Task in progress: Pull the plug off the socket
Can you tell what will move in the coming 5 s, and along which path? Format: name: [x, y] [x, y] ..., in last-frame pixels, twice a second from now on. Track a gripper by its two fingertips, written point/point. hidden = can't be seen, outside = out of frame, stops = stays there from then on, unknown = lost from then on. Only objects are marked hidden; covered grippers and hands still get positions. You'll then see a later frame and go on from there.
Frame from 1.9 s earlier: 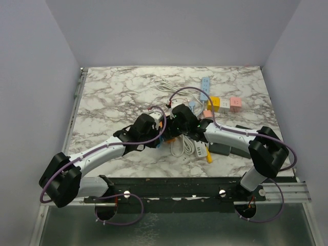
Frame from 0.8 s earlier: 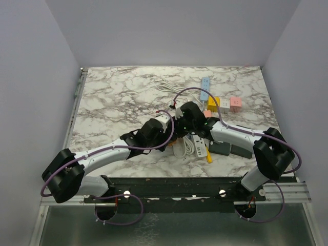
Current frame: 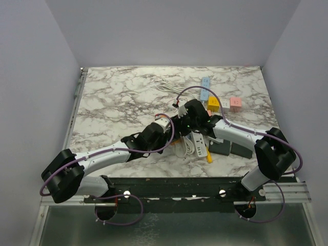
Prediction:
robot's left gripper: [157, 141]/[164, 145] [160, 142]/[165, 144] [164, 143]/[165, 144] stops

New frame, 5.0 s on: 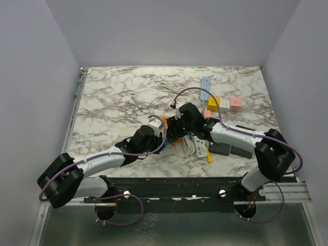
blue plug adapter: [162, 144] [163, 144] [164, 144] [163, 145] [160, 145] [159, 145] [152, 138] [148, 131] stops
robot's left gripper: [162, 144]/[164, 145] [163, 144]/[164, 144] [165, 145]/[166, 146] [163, 144]/[165, 145] [162, 144]/[163, 145] [159, 146]/[160, 146] [152, 137]/[154, 137] [147, 130]/[149, 129] [145, 130]/[150, 129] [138, 129]/[151, 127] [140, 125]/[152, 123]
robot's right gripper: [168, 134]/[176, 130] [169, 134]/[177, 130] [170, 134]/[178, 129] [170, 134]/[178, 130] [171, 134]/[178, 129] [171, 134]/[178, 129] [171, 134]/[179, 129] [172, 134]/[179, 130] [172, 134]/[179, 130] [172, 134]/[179, 130] [174, 133]/[186, 126]

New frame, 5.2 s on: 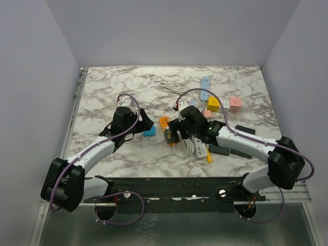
orange power strip: [168, 131] [168, 132] [167, 132] [166, 127] [160, 126] [161, 125] [163, 120] [162, 120] [161, 120] stops
dark green cube adapter: [171, 136] [170, 136] [170, 136] [171, 134] [167, 134] [168, 133] [169, 128] [168, 129] [167, 129] [165, 130] [163, 131]
robot's left gripper: [141, 125]/[153, 122] [141, 125]/[153, 122] [143, 125]/[155, 121] [151, 124]/[161, 119] [157, 124]/[162, 121] [159, 123]/[161, 121] [161, 118]/[164, 117] [160, 118]/[163, 117] [159, 118]/[162, 118] [157, 119]/[160, 118] [156, 120]/[160, 119]
robot's right gripper: [171, 136]/[184, 128] [163, 138]/[177, 132] [165, 138]/[175, 134] [167, 135]/[176, 132] [163, 135]/[172, 131] [164, 135]/[173, 131] [165, 130]/[174, 127] [165, 130]/[174, 128] [164, 131]/[173, 128] [159, 134]/[169, 130] [158, 134]/[169, 131]

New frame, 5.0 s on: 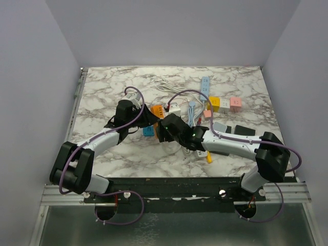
robot's right gripper: [158, 134]/[169, 131] [160, 131]/[170, 129] [161, 132]/[170, 130] [161, 134]/[170, 132] [160, 137]/[170, 134] [160, 138]/[170, 135] [161, 135]/[170, 134] [163, 136]/[172, 135] [165, 137]/[173, 136] stops

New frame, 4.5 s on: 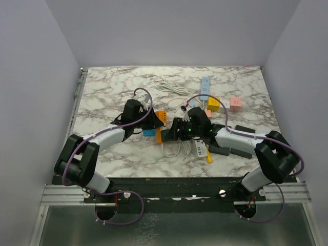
dark green cube adapter: [168, 135] [167, 135] [166, 136] [166, 136] [167, 135] [167, 135] [167, 136] [167, 136] [167, 137] [174, 131] [178, 127]
robot's right gripper: [166, 137]/[173, 137] [165, 138]/[173, 137] [163, 139]/[172, 138] [163, 139]/[172, 138] [165, 137]/[173, 138] [166, 137]/[173, 138] [165, 138]/[173, 138] [163, 140]/[172, 140] [164, 139]/[173, 139] [171, 133]/[179, 133] [174, 130]/[182, 130]

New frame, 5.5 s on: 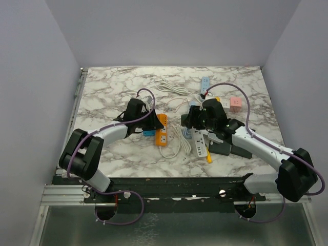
dark green cube adapter: [188, 120] [191, 121] [185, 129] [179, 136] [174, 142] [175, 139] [174, 137] stops
robot's left gripper: [159, 127]/[163, 126] [152, 128]/[163, 127] [144, 114]/[158, 115] [140, 111]/[155, 111] [140, 111]/[155, 111] [139, 111]/[155, 111] [139, 111]/[155, 111] [135, 110]/[151, 110] [123, 108]/[139, 105] [112, 100]/[130, 97] [106, 100]/[125, 98]
robot's right gripper: [184, 122]/[193, 122] [188, 123]/[198, 123] [184, 125]/[194, 124] [173, 141]/[182, 139] [171, 145]/[180, 143] [173, 141]/[182, 139] [172, 140]/[183, 137] [173, 128]/[186, 126] [197, 117]/[211, 119] [220, 103]/[235, 106] [227, 104]/[243, 105]

